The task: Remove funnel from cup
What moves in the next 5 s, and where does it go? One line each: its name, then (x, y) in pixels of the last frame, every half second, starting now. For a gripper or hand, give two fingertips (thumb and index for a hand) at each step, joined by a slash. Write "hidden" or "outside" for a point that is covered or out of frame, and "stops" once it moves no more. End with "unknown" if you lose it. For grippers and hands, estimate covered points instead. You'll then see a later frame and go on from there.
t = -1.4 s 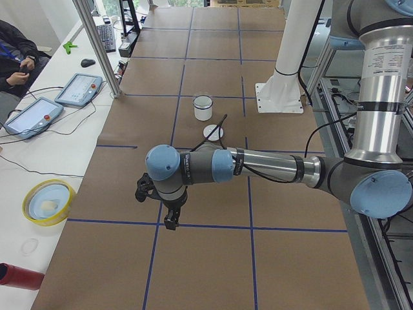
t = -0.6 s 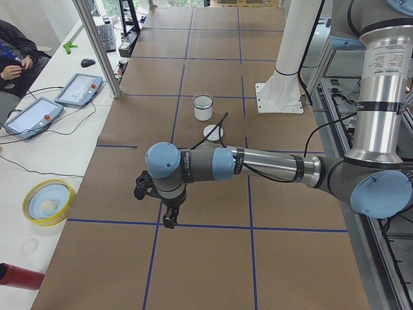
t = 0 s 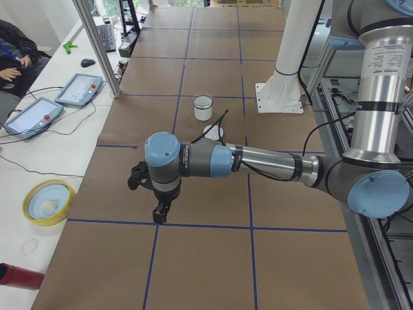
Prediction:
clear glass funnel: (203, 101) (203, 101) (203, 101) (203, 101) (203, 101) (203, 101) (203, 101) (204, 100) (205, 99) (194, 97) (170, 95)
hand on the left: (16, 68)/(21, 74) (18, 69)/(23, 74) (21, 70)/(25, 74) (23, 70)/(27, 74) (16, 66)/(19, 70) (8, 62)/(10, 66) (4, 60)/(6, 64) (9, 63)/(14, 69) (14, 66)/(21, 73) (17, 68)/(25, 75) (18, 70)/(24, 75)
robot's left gripper: (165, 220)/(176, 197) (135, 208)/(153, 190) (135, 168)/(145, 147) (151, 120)/(156, 102) (174, 93)/(174, 78) (189, 91)/(188, 79) (198, 98)/(197, 87) (202, 99)/(200, 90) (203, 96)/(203, 95) (204, 84)/(204, 84) (180, 68)/(180, 68)

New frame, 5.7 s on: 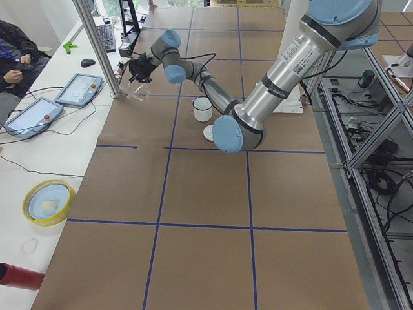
clear glass funnel: (138, 91) (138, 104) (138, 118) (139, 125) (142, 126) (145, 127) (147, 129) (148, 130) stops
hand on the left: (19, 71)/(23, 74) (18, 67)/(22, 69) (17, 62)/(22, 65) (16, 59)/(21, 61) (15, 57)/(19, 60) (15, 59)/(20, 63) (15, 63)/(22, 68) (15, 63)/(22, 69) (13, 61)/(19, 65) (11, 58)/(17, 60) (15, 63)/(20, 65)
robot's left gripper: (132, 81)/(132, 81) (129, 110)/(128, 110) (132, 116)/(132, 116) (134, 117)/(133, 116) (137, 118)/(131, 110) (144, 114)/(135, 99) (148, 115)/(140, 100) (169, 114)/(167, 100) (190, 109)/(190, 95) (211, 123)/(210, 110) (215, 131)/(213, 119)

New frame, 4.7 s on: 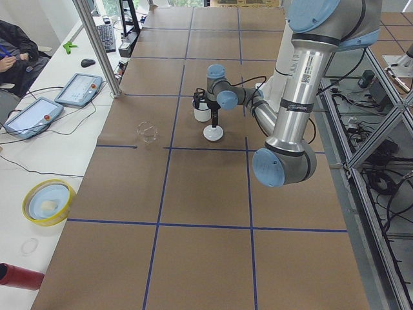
white round lid: (213, 132) (213, 132) (213, 132) (213, 132) (213, 132) (213, 132) (213, 132) (211, 128) (208, 124) (203, 113) (198, 101)
hand on the left: (10, 57)/(16, 59) (17, 66)/(22, 69) (18, 69)/(23, 73) (16, 69)/(20, 72) (15, 68)/(19, 71) (15, 68)/(18, 70) (16, 68)/(19, 70) (15, 67)/(20, 70) (14, 66)/(21, 69) (12, 65)/(19, 66) (11, 63)/(16, 63)
hand on the right: (20, 56)/(22, 60) (20, 56)/(23, 61) (21, 56)/(24, 61) (20, 57)/(23, 62) (17, 59)/(20, 66) (15, 61)/(18, 68) (18, 61)/(18, 66) (19, 60)/(21, 65) (20, 59)/(23, 64) stops
robot's left gripper: (214, 127)/(213, 115) (214, 132)/(213, 120) (213, 134)/(212, 122) (213, 134)/(212, 123) (213, 134)/(212, 123) (213, 135)/(212, 124) (213, 134)/(212, 124) (213, 131)/(212, 127) (211, 126)/(210, 121) (204, 109)/(203, 104) (198, 93)/(197, 89)

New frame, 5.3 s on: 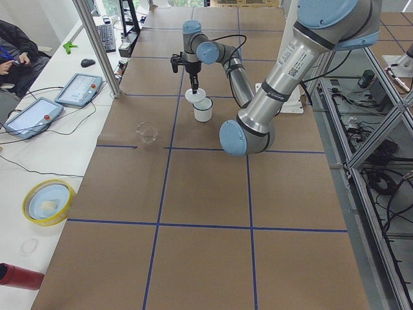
white round lid: (195, 95) (197, 98) (200, 99) (202, 100) stops
robot's left gripper: (195, 95)/(194, 91) (197, 98)/(196, 94) (201, 99)/(200, 95) (202, 100)/(201, 96) (202, 101)/(201, 97) (202, 101)/(201, 97) (203, 101)/(202, 97) (203, 103)/(200, 94) (195, 102)/(195, 90) (157, 143)/(166, 128) (166, 230)/(176, 207)

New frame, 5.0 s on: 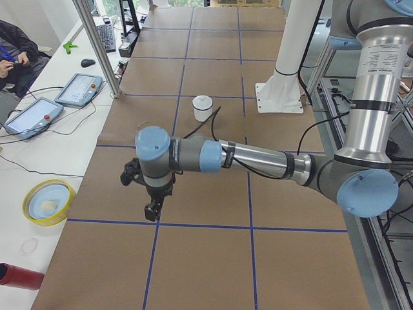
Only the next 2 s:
robot's left gripper: (163, 227)/(175, 204) (182, 246)/(186, 220) (182, 245)/(185, 219) (180, 243)/(183, 217) (179, 242)/(183, 216)

